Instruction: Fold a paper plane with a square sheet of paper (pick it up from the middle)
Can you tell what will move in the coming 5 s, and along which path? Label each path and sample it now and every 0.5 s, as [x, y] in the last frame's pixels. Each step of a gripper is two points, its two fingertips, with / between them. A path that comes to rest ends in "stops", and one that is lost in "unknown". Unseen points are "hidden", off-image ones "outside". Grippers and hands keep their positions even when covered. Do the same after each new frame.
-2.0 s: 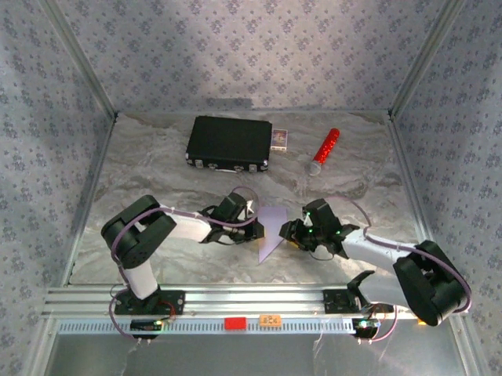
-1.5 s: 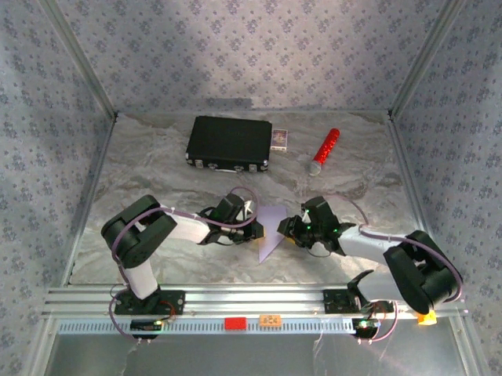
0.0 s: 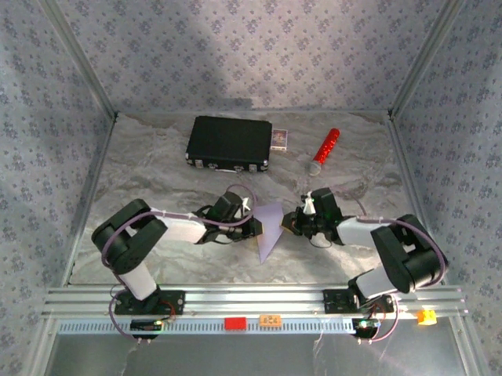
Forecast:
robot's left gripper: [261, 232]/[263, 231] [260, 231]/[261, 231] [259, 233]/[260, 233] [260, 233]/[260, 233] [260, 233]/[260, 233] [257, 228]/[264, 228] [257, 239]/[267, 244] [257, 240]/[267, 246] [255, 240]/[262, 245] stops

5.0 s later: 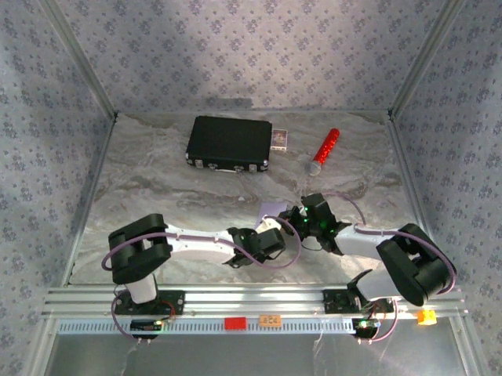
robot's left gripper: [257, 241]/[260, 243] [259, 242]/[259, 242] [259, 245]/[259, 245] [265, 245]/[265, 245] [269, 244]/[269, 244] stops
robot's right gripper: [275, 220]/[276, 220] [276, 217]/[278, 220] [294, 212]/[299, 219] [296, 217]/[301, 223] [286, 222]/[290, 225] [273, 220]/[274, 221] stops

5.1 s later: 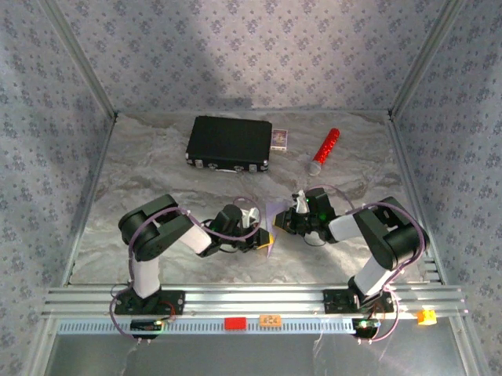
lavender folded paper: [277, 219] [276, 219] [275, 220] [274, 222] [274, 222] [274, 222] [274, 222] [275, 222] [275, 223] [275, 228] [273, 231]
robot's left gripper: [272, 242]/[272, 242] [273, 243]/[273, 243] [271, 246]/[271, 246] [271, 249]/[271, 249] [270, 253]/[270, 253] [262, 263]/[265, 262] [263, 240]/[267, 239] [278, 238]/[280, 238] [277, 243]/[279, 242] [277, 249]/[278, 249] [273, 259]/[274, 259]

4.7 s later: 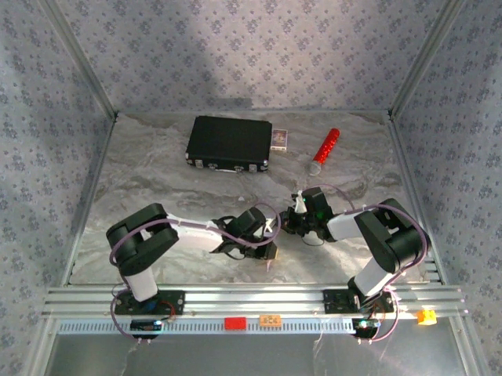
lavender folded paper: [275, 230] [272, 231] [270, 232] [268, 233] [265, 233] [264, 233] [264, 233] [265, 231] [266, 228] stops
robot's left gripper: [274, 256]/[275, 256] [273, 260]/[273, 260] [270, 258]/[270, 258] [269, 257]/[270, 257] [267, 258]/[268, 259] [265, 262]/[266, 262] [262, 268]/[263, 268] [254, 273]/[255, 273] [261, 238]/[262, 238] [265, 244]/[265, 244] [264, 244]/[264, 244]
robot's right gripper: [273, 223]/[274, 224] [276, 221]/[277, 221] [270, 229]/[271, 229] [265, 234]/[266, 234] [265, 233]/[265, 234] [265, 233]/[265, 233] [265, 233]/[266, 233] [266, 231]/[267, 231] [270, 227]/[270, 228] [270, 227]/[270, 227] [273, 217]/[275, 218]

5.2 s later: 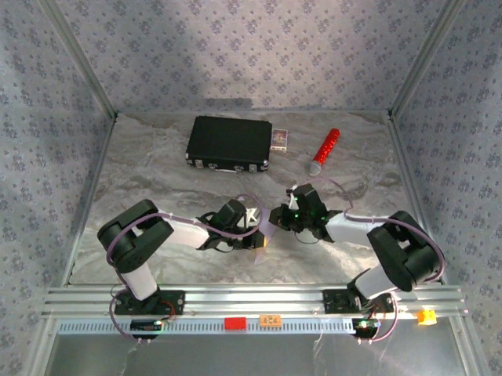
robot's right gripper: [269, 218]/[270, 219] [273, 221]/[274, 221] [284, 210]/[285, 211] [283, 201]/[285, 202] [270, 233]/[271, 233] [269, 235]/[270, 236] [271, 225]/[272, 226] [274, 222]/[274, 222] [280, 210]/[281, 211] [271, 227]/[272, 227] [272, 228]/[273, 228]

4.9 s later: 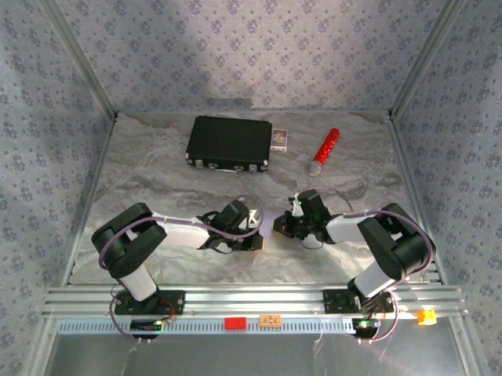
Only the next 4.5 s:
robot's left gripper: [263, 246]/[263, 246] [271, 242]/[271, 242] [268, 247]/[269, 247] [258, 259]/[261, 259] [246, 234]/[249, 234] [240, 229]/[244, 227] [241, 231]/[246, 229] [250, 242]/[255, 240] [253, 243]/[258, 242] [257, 243]/[260, 242]
robot's right gripper: [272, 228]/[273, 228] [272, 228]/[273, 228] [273, 228]/[273, 228] [272, 228]/[273, 228] [274, 219]/[275, 220] [279, 225]/[281, 226] [280, 231]/[283, 233] [272, 236]/[276, 237] [270, 238]/[273, 239] [270, 242]/[272, 243]

